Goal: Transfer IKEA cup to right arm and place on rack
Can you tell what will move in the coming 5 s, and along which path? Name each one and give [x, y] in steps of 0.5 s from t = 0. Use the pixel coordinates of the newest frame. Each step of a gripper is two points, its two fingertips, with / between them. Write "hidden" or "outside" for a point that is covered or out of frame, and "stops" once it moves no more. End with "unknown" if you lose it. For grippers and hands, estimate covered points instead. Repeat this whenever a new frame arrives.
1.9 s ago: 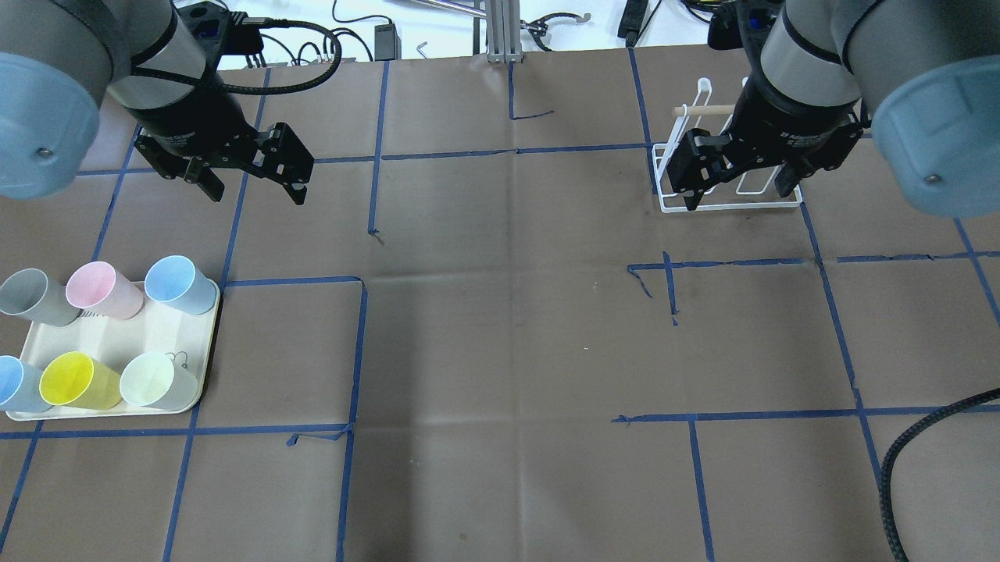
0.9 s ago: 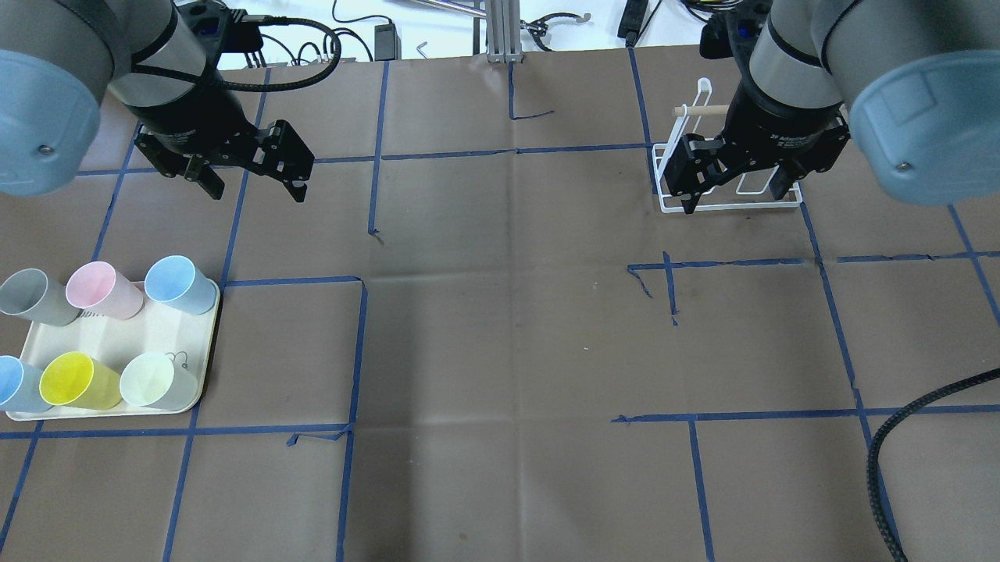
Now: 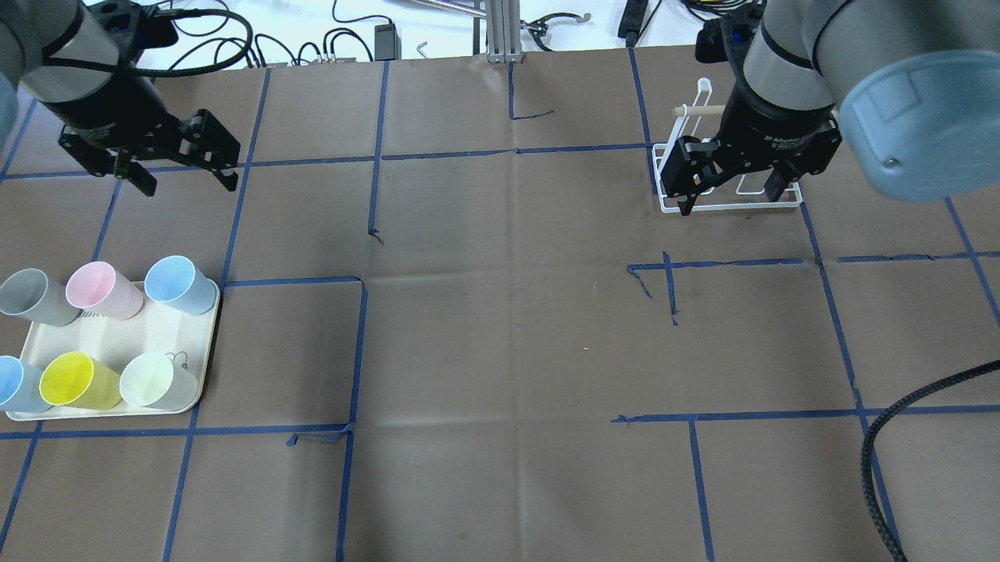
light blue cup: [181, 286] [181, 286] [181, 286] [181, 286] [181, 286] [181, 286] [181, 286] [173, 287] [151, 257] [128, 226] [169, 193]
robot's left gripper: [157, 190]/[231, 185] [93, 195]/[164, 191] [116, 210]/[180, 211] [137, 256]/[194, 259] [166, 294]/[220, 297] [170, 289]/[224, 293] [170, 283]/[220, 286] [185, 280]/[195, 281] [163, 261]/[164, 261] [126, 216]/[127, 216] [191, 177]/[192, 177]
robot's right gripper: [685, 209]/[764, 198] [684, 209]/[762, 198] [682, 207]/[761, 195] [681, 203]/[759, 193] [676, 186]/[753, 176] [664, 172]/[738, 163] [640, 136]/[712, 130] [607, 118]/[674, 120] [602, 126]/[664, 150] [602, 84]/[651, 128] [579, 96]/[618, 149]

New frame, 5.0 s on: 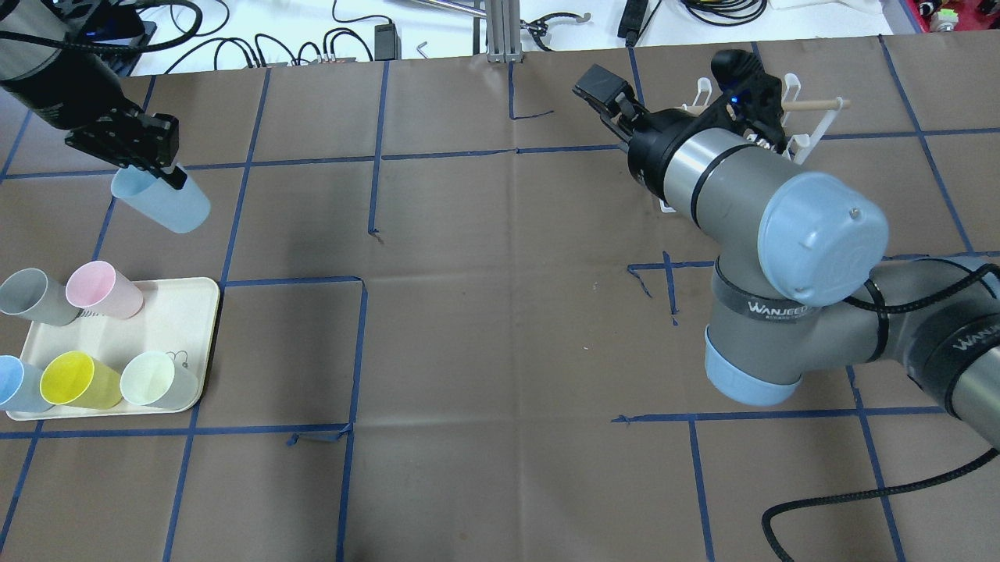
light blue cup: [161, 198] [260, 127] [348, 75] [412, 98] [429, 120] [446, 141] stops
robot's left gripper: [183, 181]/[185, 181] [276, 114]/[277, 114] [351, 75]/[352, 75] [421, 118]/[422, 118] [450, 164]/[451, 165] stops
robot's right gripper: [581, 90]/[621, 142] [534, 157]/[560, 216] [540, 142]/[551, 211] [565, 91]/[567, 167] [556, 95]/[556, 173] [540, 116]/[541, 194] [506, 116]/[510, 193] [483, 116]/[489, 192] [460, 109]/[468, 183] [455, 112]/[463, 181] [451, 118]/[458, 172]

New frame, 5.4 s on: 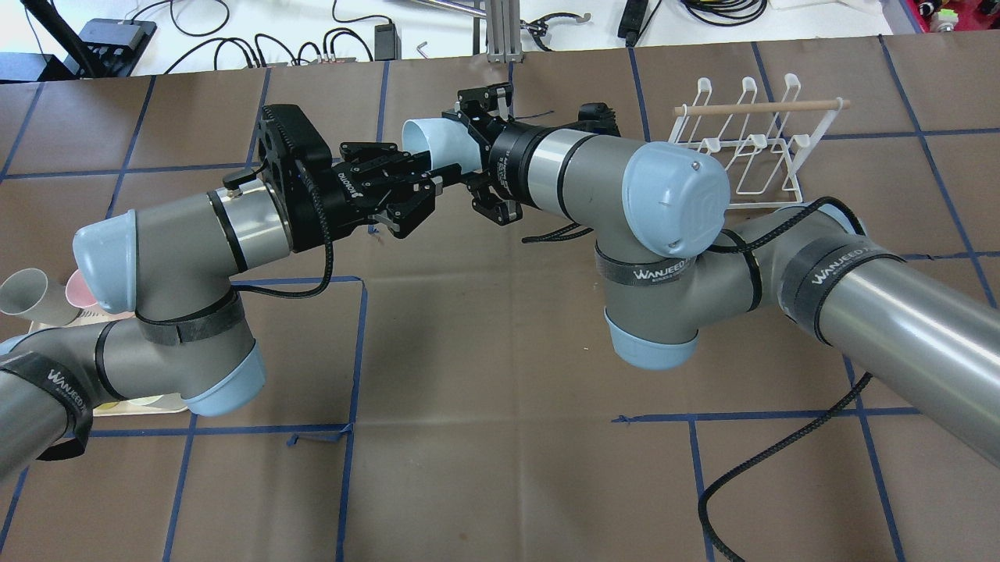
light blue cup: [447, 147] [456, 143] [524, 111] [592, 79] [665, 49] [708, 42] [720, 50] [719, 59] [715, 69] [696, 106] [698, 108]
robot's left gripper: [452, 161]/[456, 166] [417, 141]/[456, 181] [352, 120]/[396, 153] [287, 116]/[339, 126] [271, 150]/[335, 150] [226, 190]/[303, 183] [209, 212]/[289, 202] [127, 297]/[205, 288] [56, 364]/[132, 358] [84, 362]/[152, 357] [126, 373]/[188, 369]
robot's right gripper: [450, 117]/[457, 171] [452, 115]/[458, 169] [497, 75]/[500, 129] [573, 39]/[591, 84] [668, 14]/[707, 34] [695, 17]/[740, 20] [704, 38]/[747, 38] [701, 43]/[744, 43] [697, 54]/[739, 54] [690, 63]/[740, 64] [686, 55]/[744, 55]

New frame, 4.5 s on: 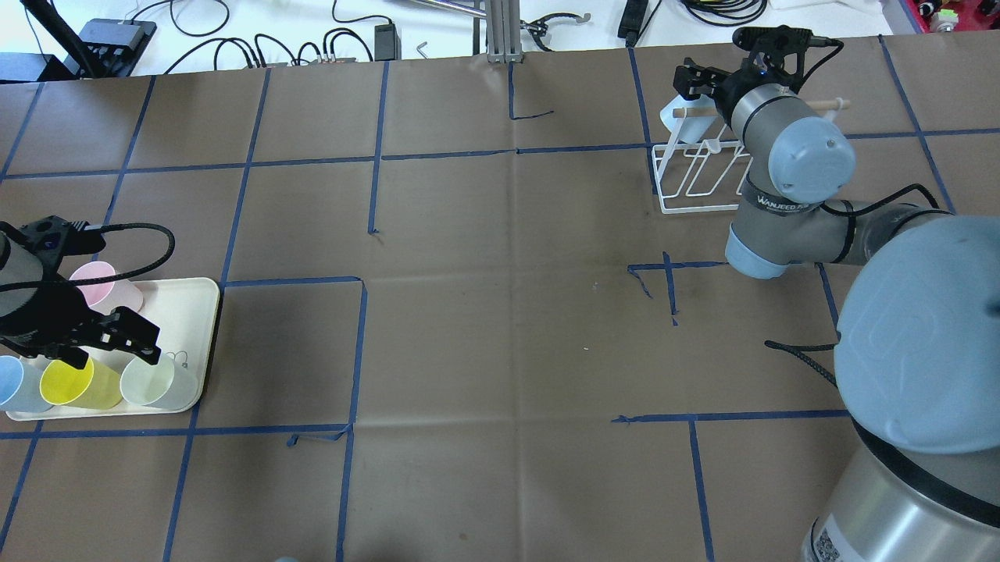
pale greenish-white cup: [158, 382] [158, 382] [158, 382] [156, 380] [131, 351] [108, 303] [159, 189] [262, 134] [328, 94] [393, 54] [431, 71]
robot's left gripper: [86, 362]/[154, 357] [128, 374]/[190, 370] [144, 384]/[203, 381] [156, 385]/[192, 383] [162, 371]/[164, 371] [125, 299]/[127, 299] [171, 182]/[173, 182] [276, 128]/[278, 128] [356, 61]/[357, 61] [410, 39]/[411, 39] [437, 88]/[438, 89]
robot's right gripper: [690, 63]/[741, 64] [686, 54]/[743, 54] [679, 14]/[739, 16] outside outside/[697, 24] [610, 6]/[637, 69] [608, 23]/[608, 103] [608, 58]/[605, 135] [602, 70]/[602, 147] [578, 92]/[581, 168] [531, 72]/[532, 151]

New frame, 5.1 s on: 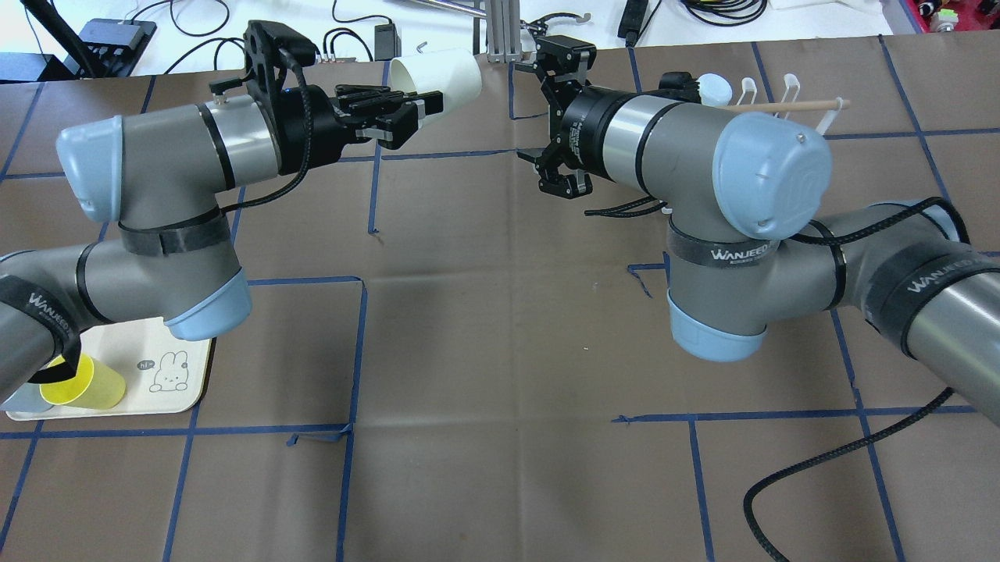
pale greenish-white cup: [436, 81] [461, 97] [467, 100] [467, 100] [466, 99] [462, 97] [462, 98] [462, 98] [512, 64] [593, 35] [686, 21]
robot's left gripper: [441, 99]/[442, 100] [467, 121]/[468, 121] [472, 122]/[473, 123] [472, 122]/[473, 123] [472, 122]/[473, 123] [472, 122]/[473, 123] [471, 118]/[473, 119] [444, 105]/[479, 125] [369, 84]/[411, 99] [308, 72]/[356, 71] [255, 139]/[317, 131]
robot's right gripper: [522, 69]/[524, 149] [495, 58]/[500, 136] [479, 51]/[490, 128] [476, 55]/[489, 130] [469, 56]/[482, 129] [465, 62]/[476, 121] [464, 66]/[475, 122] [465, 65]/[475, 120] [491, 45]/[499, 100] outside/[607, 38] outside/[729, 8]

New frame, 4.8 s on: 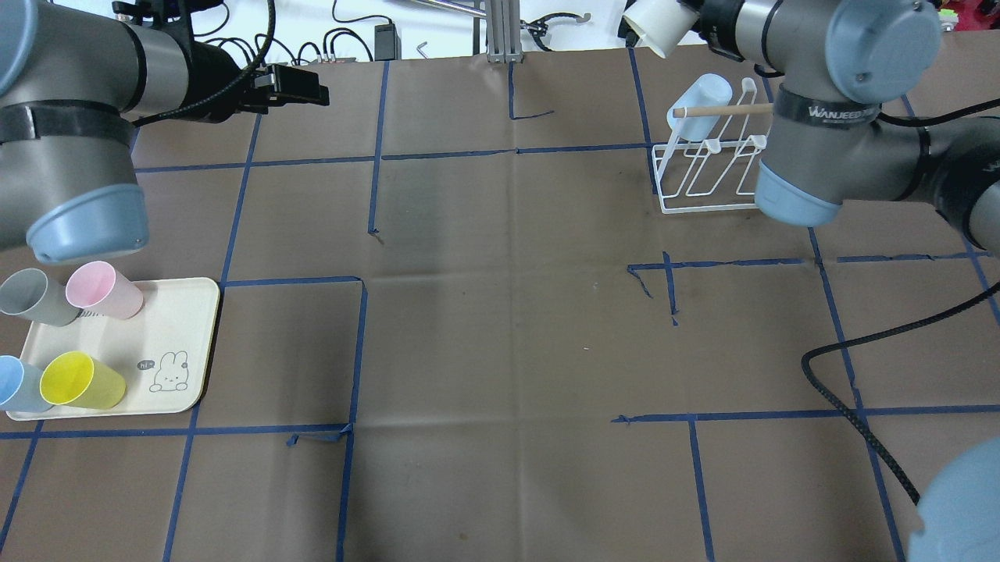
pale greenish-white cup: [662, 19] [725, 24] [788, 29] [804, 41] [797, 57] [789, 74] [780, 94] [777, 103] [777, 103] hidden hidden
robot's left gripper: [270, 105]/[326, 98] [243, 181]/[312, 172] [218, 202]/[294, 194] [212, 195]/[290, 188] stops
robot's right gripper: outside/[683, 17] outside [796, 0]/outside [787, 17]/[830, 15] [778, 40]/[819, 39] [770, 52]/[821, 52] [777, 35]/[834, 34] outside [736, 11]/[801, 14] [704, 92]/[779, 99] [657, 165]/[739, 164]

